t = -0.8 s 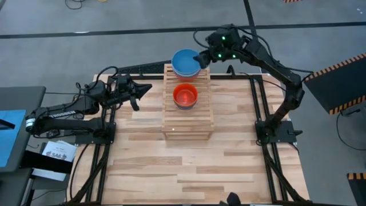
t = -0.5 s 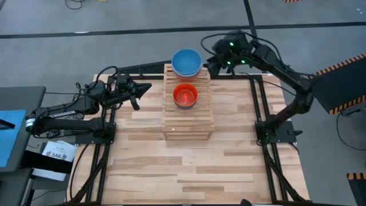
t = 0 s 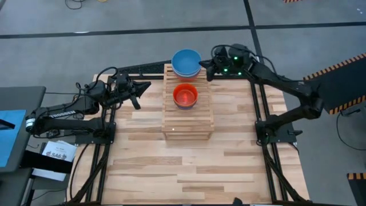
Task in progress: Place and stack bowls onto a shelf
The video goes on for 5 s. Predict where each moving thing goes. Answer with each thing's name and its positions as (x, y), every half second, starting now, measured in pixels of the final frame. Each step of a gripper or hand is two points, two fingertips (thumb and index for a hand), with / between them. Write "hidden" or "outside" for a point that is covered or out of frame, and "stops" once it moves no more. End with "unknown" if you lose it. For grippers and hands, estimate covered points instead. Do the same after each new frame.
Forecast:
robot's left gripper: (151, 82)/(151, 82) (153, 93)/(153, 93) (142, 109)/(142, 109) (139, 116)/(139, 116) (141, 119)/(141, 119) (145, 125)/(145, 125) stops
robot's right gripper: (200, 62)/(200, 62) (200, 72)/(200, 72) (200, 82)/(200, 82) (201, 93)/(201, 93) (206, 105)/(206, 105) (218, 119)/(218, 119) (226, 123)/(226, 123) (227, 123)/(227, 123) stops

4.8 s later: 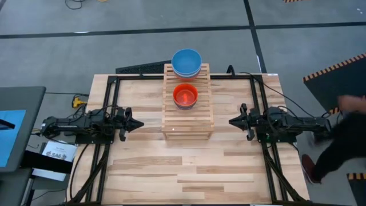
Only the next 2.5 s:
human hand: (341, 98)/(339, 105) (315, 67)/(312, 71) (289, 37)/(285, 37) (274, 19)/(269, 17) outside outside

